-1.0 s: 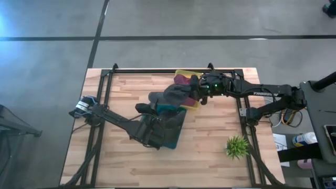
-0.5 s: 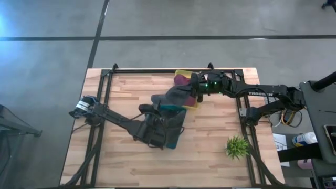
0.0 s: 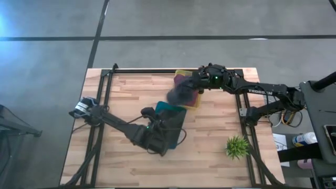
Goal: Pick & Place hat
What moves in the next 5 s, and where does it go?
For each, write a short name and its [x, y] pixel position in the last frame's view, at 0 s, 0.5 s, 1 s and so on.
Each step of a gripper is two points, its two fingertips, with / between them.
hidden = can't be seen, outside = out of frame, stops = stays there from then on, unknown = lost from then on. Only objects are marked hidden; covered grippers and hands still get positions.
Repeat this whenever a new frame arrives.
dark grey cap: [181, 93] [178, 111] [171, 121] [170, 123] [168, 126] [167, 128] [167, 128] [167, 128] [167, 127] [163, 129] [162, 129]
robot's left gripper: [164, 110]/[166, 113] [147, 121]/[150, 124] [140, 123]/[142, 126] [139, 131]/[141, 134] [140, 131]/[143, 134] [140, 129]/[142, 132] [139, 127]/[142, 130] [140, 126]/[142, 129] [139, 125]/[142, 128] [139, 123]/[142, 126] [139, 122]/[141, 124]
robot's right gripper: [182, 84]/[182, 84] [180, 96]/[180, 96] [172, 114]/[172, 114] [166, 126]/[166, 126] [166, 131]/[166, 131] [168, 130]/[168, 128] [170, 117]/[170, 113] [183, 123]/[184, 119] [183, 117]/[183, 113] [175, 120]/[176, 116] [184, 121]/[184, 117]

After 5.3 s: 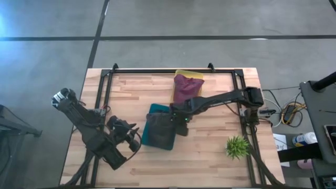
dark grey cap: [161, 130] [153, 129] [150, 128] [150, 128] [151, 126] [154, 118] [153, 123] stops
teal tray: [159, 127] [151, 127] [149, 127] [149, 127] [150, 125] [154, 118] [152, 123] stops
maroon cap: [187, 90] [187, 90] [187, 90] [186, 92] [185, 104] [185, 120] stops
yellow tray: [187, 89] [187, 89] [187, 89] [187, 91] [186, 103] [185, 118] stops
robot's left gripper: [137, 124]/[140, 127] [134, 133]/[137, 135] [134, 144]/[136, 147] [133, 147]/[135, 150] [139, 145]/[140, 148] [146, 137]/[147, 140] [144, 143]/[145, 147] [141, 128]/[142, 131] [142, 128]/[142, 131] [143, 122]/[141, 125] [129, 117]/[127, 119]
robot's right gripper: [179, 127]/[180, 123] [167, 125]/[168, 121] [180, 106]/[180, 102] [182, 108]/[182, 104] [183, 120]/[183, 116] [183, 137]/[182, 132] [181, 132]/[181, 127] [192, 129]/[192, 124] [210, 138]/[209, 133] [215, 131]/[214, 126] [217, 122]/[216, 119]

